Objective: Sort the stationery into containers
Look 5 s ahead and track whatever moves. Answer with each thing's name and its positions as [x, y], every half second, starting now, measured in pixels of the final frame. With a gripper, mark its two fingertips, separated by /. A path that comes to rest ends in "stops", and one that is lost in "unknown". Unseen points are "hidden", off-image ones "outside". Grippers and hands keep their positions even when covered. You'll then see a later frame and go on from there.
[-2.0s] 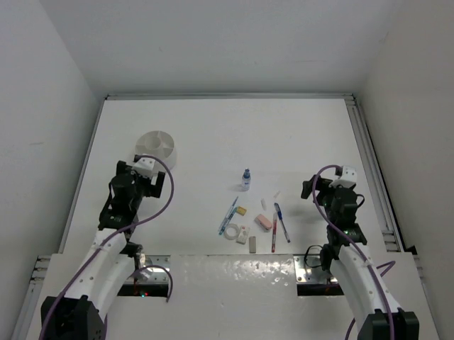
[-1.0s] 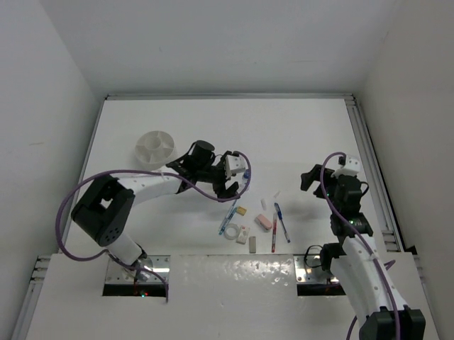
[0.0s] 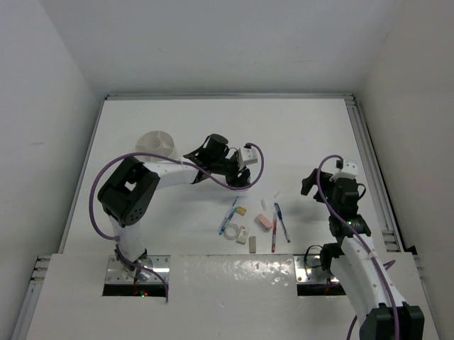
small clear bottle with blue cap: [245, 180] [245, 179] [225, 152] [164, 122] [152, 138] hidden [154, 144] stops
robot's left gripper: [249, 174]/[251, 186] [250, 174]/[251, 181] [225, 144]/[229, 150] [151, 109]/[159, 111] [145, 126]/[152, 127] [151, 138]/[161, 142] [146, 119]/[165, 131] [218, 157]/[223, 167] [223, 196]/[230, 204] [224, 207]/[229, 213] [224, 211]/[229, 216]
robot's right gripper: [304, 180]/[327, 185] [307, 179]/[331, 185] [305, 170]/[329, 175] [277, 147]/[300, 148] [266, 141]/[288, 141] [265, 142]/[288, 142] [266, 148]/[289, 147] [285, 166]/[303, 169] [292, 184]/[307, 187] [289, 192]/[297, 194] [289, 195]/[297, 198]

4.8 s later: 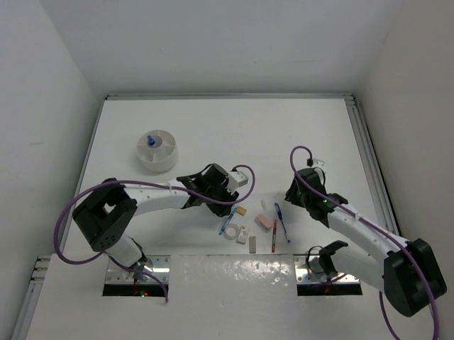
slim light blue pen: [228, 213] [227, 211] [225, 207] [224, 204] [223, 203] [217, 206] [217, 194] [232, 159] [238, 146] [242, 137] [242, 134]
clear pen cap: [277, 194] [277, 194] [277, 194] hidden hidden hidden hidden [267, 109] [259, 108] [252, 108] [250, 109]
robot's left gripper: [225, 208]/[230, 213] [225, 211]/[229, 215] [221, 204]/[225, 208] [219, 201]/[225, 207] [223, 203]/[224, 204] [215, 207]/[216, 209] [216, 199]/[218, 201] [236, 154]/[237, 156] [244, 130]/[245, 133] stops
robot's right gripper: [287, 193]/[295, 195] [291, 197]/[299, 199] [290, 194]/[300, 197] [280, 193]/[290, 197] [274, 190]/[283, 194] [279, 191]/[283, 193] [281, 183]/[282, 183] [269, 102]/[270, 102] [258, 90]/[259, 89] [253, 102]/[254, 101] [252, 101]/[253, 100]

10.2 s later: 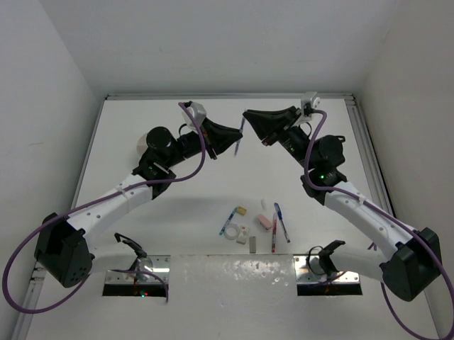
slim light blue pen: [240, 133] [241, 135] [242, 143] [241, 145] [241, 147] [240, 148] [236, 144] [233, 139] stops
clear pen cap: [244, 115] [246, 117] [248, 126] [248, 129] [247, 131] [246, 133] [242, 129] [238, 124] stops
robot's left gripper: [240, 131]/[242, 133] [241, 130]/[242, 132] [243, 138]/[244, 140] [242, 141]/[243, 143] [242, 143]/[243, 145] [241, 145]/[242, 147] [236, 145]/[237, 147] [234, 135]/[235, 138] stops
robot's right gripper: [247, 110]/[247, 110] [247, 112]/[248, 112] [249, 123]/[249, 122] [248, 126]/[249, 126] [247, 129]/[248, 129] [249, 133]/[249, 132] [242, 133]/[243, 132] [233, 154]/[238, 149] [235, 138]/[248, 124] [231, 133]/[239, 125] [231, 129]/[236, 123]

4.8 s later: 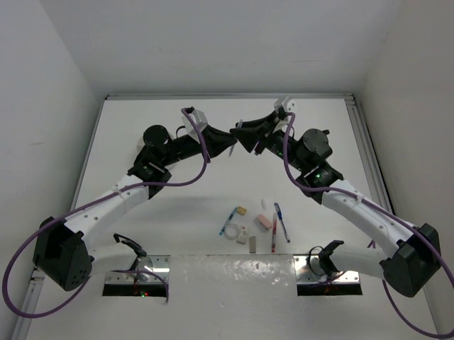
slim light blue pen: [235, 138] [235, 137] [236, 137] [234, 139] [233, 138] [232, 139] [232, 140] [232, 140] [232, 142] [234, 147] [234, 150]
robot's left gripper: [236, 137]/[237, 139] [236, 136]/[237, 138] [235, 133]/[242, 148] [237, 136]/[242, 146] [240, 140]/[242, 143] [241, 140]/[243, 143] [241, 142]/[243, 145] [242, 143]/[243, 145] [241, 142]/[243, 145] [243, 149]/[244, 152] [242, 153]/[243, 155]
robot's right gripper: [231, 128]/[236, 123] [233, 128]/[234, 127] [233, 129]/[234, 128] [230, 131]/[232, 130] [228, 134]/[233, 128] [230, 132]/[242, 120] [224, 125]/[234, 115] [226, 118]/[233, 112] [229, 116]/[230, 115] [231, 126]/[233, 125] [232, 131]/[233, 130]

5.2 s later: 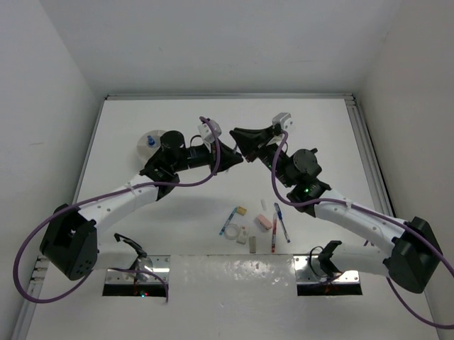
slim light blue pen: [233, 151] [225, 147] [202, 130] [169, 126] [168, 132] [168, 136] [170, 144] stops
clear pen cap: hidden [229, 132] [203, 115] [168, 112] [170, 119] [171, 124] [174, 133] stops
robot's left gripper: [241, 154]/[243, 157] [234, 150]/[235, 153] [207, 130]/[210, 132] [168, 126]/[170, 127] [173, 133]/[175, 134] [171, 134]/[175, 136] [170, 133]/[178, 138] [168, 131]/[182, 142] [196, 137]/[205, 152] [220, 196]/[225, 211] [224, 209]/[232, 221]
robot's right gripper: [231, 131]/[233, 130] [222, 144]/[235, 133] [235, 138]/[258, 120] [247, 125]/[270, 114] [252, 113]/[274, 104] [252, 105]/[274, 97] [252, 104]/[274, 96] [252, 107]/[274, 98] [266, 139]/[286, 136] [275, 184]/[283, 183] [274, 203]/[282, 202]

